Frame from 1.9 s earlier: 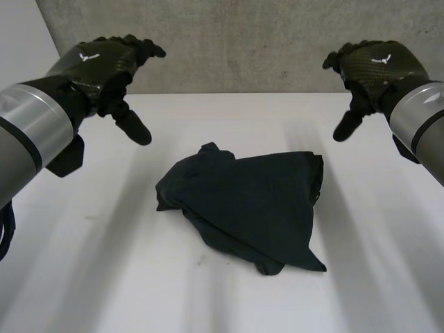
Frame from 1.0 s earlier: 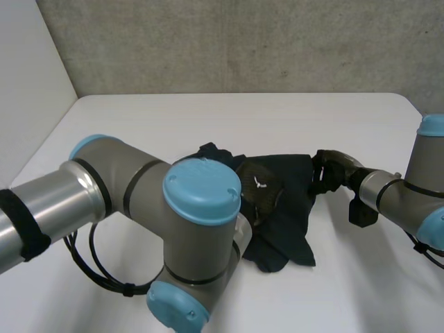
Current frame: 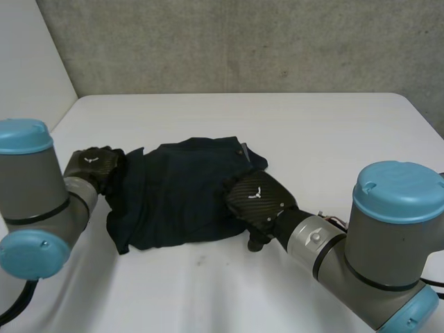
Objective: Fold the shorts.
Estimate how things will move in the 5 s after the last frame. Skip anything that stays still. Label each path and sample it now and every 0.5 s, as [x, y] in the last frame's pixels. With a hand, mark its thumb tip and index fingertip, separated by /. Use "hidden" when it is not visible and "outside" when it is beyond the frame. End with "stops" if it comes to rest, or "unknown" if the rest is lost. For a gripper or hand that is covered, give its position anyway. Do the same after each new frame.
dark green shorts: [184, 192] [185, 192] [185, 192] [179, 186] [176, 184] [175, 182] [176, 180] [176, 181] [182, 177] [210, 213] [210, 213]
left robot hand: [114, 190]/[125, 166] [128, 248]/[139, 176] [135, 264]/[153, 221] [112, 235]/[127, 199] [101, 220]/[113, 188] [98, 224]/[112, 191] [98, 227]/[116, 191] [110, 219]/[121, 190] [112, 191]/[121, 169] [136, 243]/[154, 193] [134, 311]/[169, 241]
right robot hand: [254, 248]/[228, 198] [268, 231]/[246, 173] [257, 230]/[236, 187] [252, 219]/[230, 185] [250, 214]/[232, 186] [252, 196]/[238, 171] [254, 185]/[239, 160] [255, 187]/[240, 161] [269, 153]/[258, 137] [296, 232]/[273, 182] [309, 252]/[281, 201]

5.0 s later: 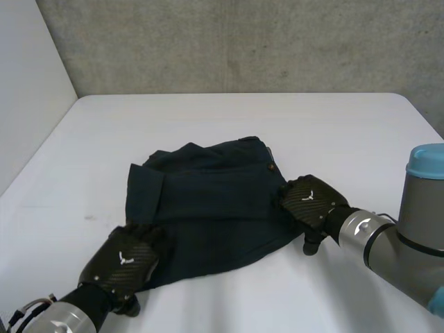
dark green shorts: [210, 213] [208, 213] [209, 195] [210, 176] [210, 139] [211, 102] [212, 65] [221, 164] [225, 230] [239, 197] [246, 185]
left robot hand: [134, 311]/[169, 241] [119, 303]/[144, 254] [108, 245]/[126, 210] [97, 186]/[107, 165] [99, 142]/[108, 123] [100, 99]/[109, 80] [101, 56]/[110, 37] [126, 216]/[135, 194] [104, 309]/[129, 271] [152, 171]/[166, 141] [188, 148]/[198, 106]
right robot hand: [309, 252]/[281, 201] [297, 235]/[276, 204] [312, 198]/[293, 172] [327, 161]/[310, 140] [320, 131]/[303, 108] [312, 102]/[296, 76] [305, 72]/[289, 44] [302, 204]/[282, 182] [336, 301]/[300, 269] [335, 203]/[314, 181] [331, 161]/[315, 115]

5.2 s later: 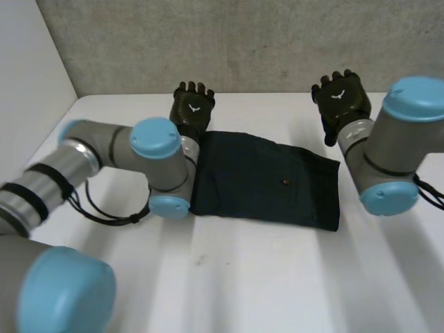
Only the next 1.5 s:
dark green shorts: [248, 180] [248, 180] [255, 178] [247, 193]
left robot hand: [203, 139]/[211, 92] [156, 182]/[170, 129] [144, 196]/[150, 129] [142, 191]/[146, 121]
right robot hand: [330, 144]/[315, 89] [322, 230]/[310, 189] [345, 210]/[335, 184] [239, 175]/[225, 150]

